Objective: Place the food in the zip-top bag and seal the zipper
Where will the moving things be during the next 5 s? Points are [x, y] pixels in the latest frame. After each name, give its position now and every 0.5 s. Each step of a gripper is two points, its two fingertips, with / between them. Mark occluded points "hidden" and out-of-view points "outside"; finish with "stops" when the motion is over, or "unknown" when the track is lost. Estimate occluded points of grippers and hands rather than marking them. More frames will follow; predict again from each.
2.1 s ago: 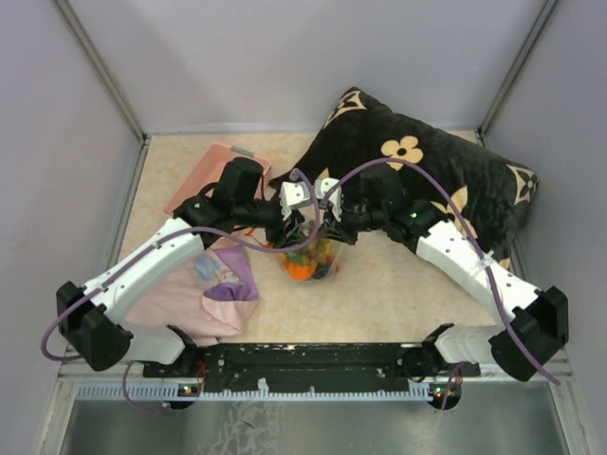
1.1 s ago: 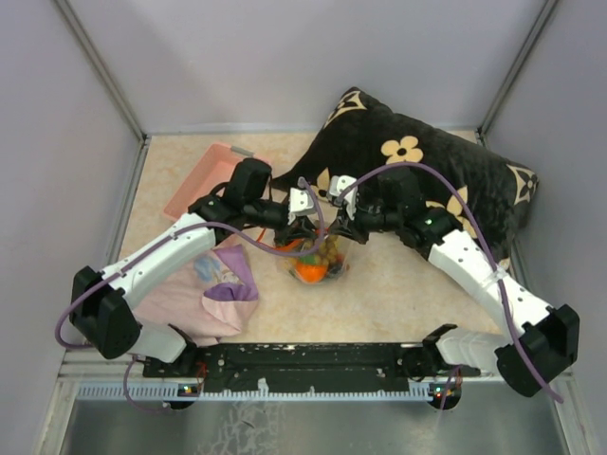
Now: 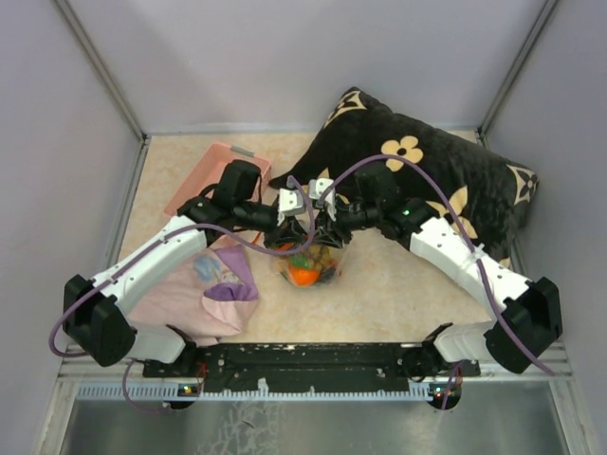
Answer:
clear zip-top bag of fruit with orange zipper: [309, 258] [307, 256] [304, 254] [301, 271] [298, 295] [299, 304] [302, 305] [297, 291] [292, 278] stops
robot's left gripper: [307, 240]/[307, 240] [307, 236]/[307, 236] [302, 234]/[302, 234] [299, 233]/[299, 235] [304, 229]/[306, 237] [274, 244]/[287, 255] [265, 300]/[282, 300] [294, 227]/[310, 229] [235, 232]/[254, 228] [227, 260]/[236, 253] [243, 256]/[246, 253]
robot's right gripper: [309, 241]/[310, 229] [322, 230]/[322, 229] [339, 223]/[339, 223] [339, 222]/[340, 220] [312, 238]/[315, 224] [313, 261]/[316, 244] [323, 297]/[328, 282] [323, 265]/[335, 253] [321, 255]/[334, 242] [318, 254]/[330, 240] [315, 255]/[327, 241]

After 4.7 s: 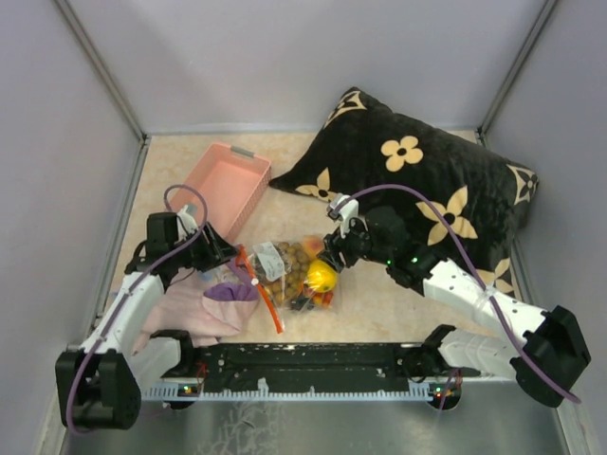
clear zip-top bag of fruit with orange zipper: [292, 278] [294, 275] [295, 273] [297, 270] [299, 268] [295, 258] [303, 248] [306, 240] [300, 215] [289, 209] [289, 209]
robot's left gripper: [230, 258]/[239, 252] [255, 241]/[255, 241] [279, 224]/[279, 224] [291, 223]/[291, 223] [291, 220]/[291, 220] [298, 216]/[298, 216] [298, 209]/[298, 209] [293, 209]/[300, 210] [275, 212]/[296, 221] [241, 185]/[258, 185] [253, 192]/[260, 190]
robot's right gripper: [317, 254]/[329, 240] [309, 246]/[322, 229] [283, 239]/[300, 220] [286, 236]/[308, 222] [290, 234]/[314, 219] [284, 234]/[305, 213] [285, 224]/[311, 211] [305, 209]/[331, 200] [312, 195]/[337, 184] [317, 204]/[339, 192] [315, 206]/[336, 193]

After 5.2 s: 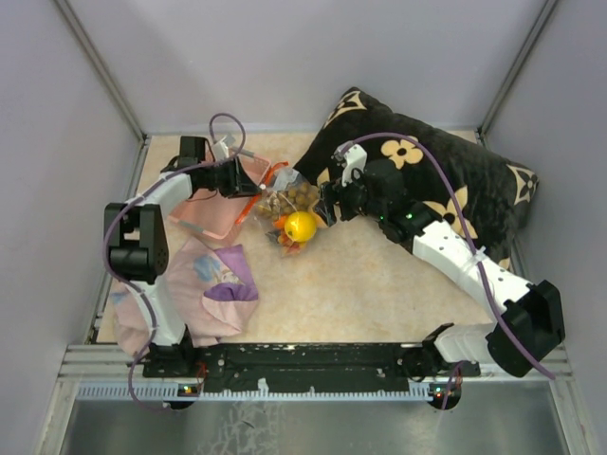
clear zip-top bag of fruit with orange zipper: [289, 209] [292, 211] [294, 222] [296, 240] [299, 249] [312, 245] [326, 240] [325, 241] [325, 241] [317, 254] [306, 270]
robot's left gripper: [257, 193]/[261, 192] [270, 193]/[270, 193] [292, 198]/[292, 198] [293, 220]/[293, 220] [294, 222]/[294, 222] [293, 223]/[293, 223] [292, 210]/[298, 228] [299, 215]/[302, 233] [305, 226]/[305, 226] [307, 231]/[307, 231] [308, 235]/[308, 235]
robot's right gripper: [314, 207]/[336, 194] [315, 207]/[336, 193] [331, 200]/[351, 182] [330, 203]/[343, 183] [322, 217]/[329, 199] [322, 214]/[323, 214] [323, 211]/[324, 210] [323, 215]/[323, 214] [321, 212]/[325, 205] [321, 208]/[325, 203] [323, 227]/[326, 224]

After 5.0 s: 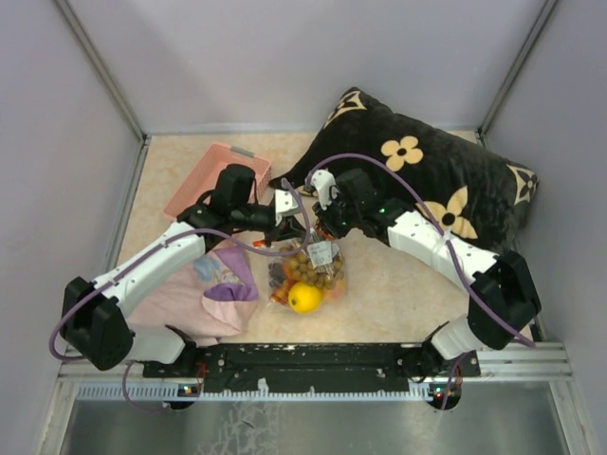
clear zip-top bag of fruit with orange zipper: [306, 270] [306, 269] [304, 269] [309, 262] [312, 253] [312, 250] [313, 247] [312, 242] [315, 243] [316, 245] [312, 248]
robot's left gripper: [308, 235]/[308, 235] [304, 235]/[304, 235] [303, 235]/[303, 235] [303, 237]/[303, 237] [288, 208]/[294, 222] [285, 198]/[293, 210] [289, 193]/[297, 206] [297, 195]/[301, 211] [298, 208]/[299, 227] [305, 209]/[305, 228] [309, 222]/[309, 223]
robot's right gripper: [323, 227]/[325, 224] [320, 216]/[327, 206] [320, 223]/[326, 217] [330, 222]/[340, 212] [330, 216]/[340, 204] [324, 219]/[331, 211] [325, 223]/[325, 223] [317, 214]/[317, 214] [316, 215]/[317, 215] [316, 218]/[316, 218] [315, 222]/[315, 222]

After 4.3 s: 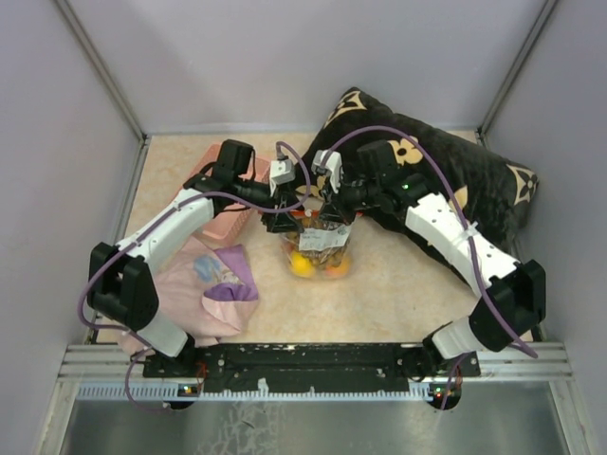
clear zip-top bag of fruit with orange zipper: [318, 244] [313, 247] [309, 250] [306, 253] [307, 255] [307, 257] [307, 258] [310, 258] [311, 257] [313, 252] [315, 236]
robot's left gripper: [304, 210]/[304, 229] [308, 213]/[308, 229] [305, 224]/[305, 224] [304, 230]/[304, 230] [305, 232]/[305, 232] [305, 232]/[305, 232] [304, 232]/[304, 232] [298, 234]/[298, 234] [291, 232]/[291, 232] [292, 225]/[292, 225] [281, 227]/[281, 229]
robot's right gripper: [316, 217]/[316, 217] [314, 220]/[314, 220] [317, 223]/[319, 216] [310, 224]/[312, 207] [304, 235]/[304, 220] [304, 233]/[305, 226] [314, 231]/[314, 230] [336, 227]/[336, 226] [354, 223]/[354, 222] [357, 215]/[357, 214] [341, 212]/[346, 206]

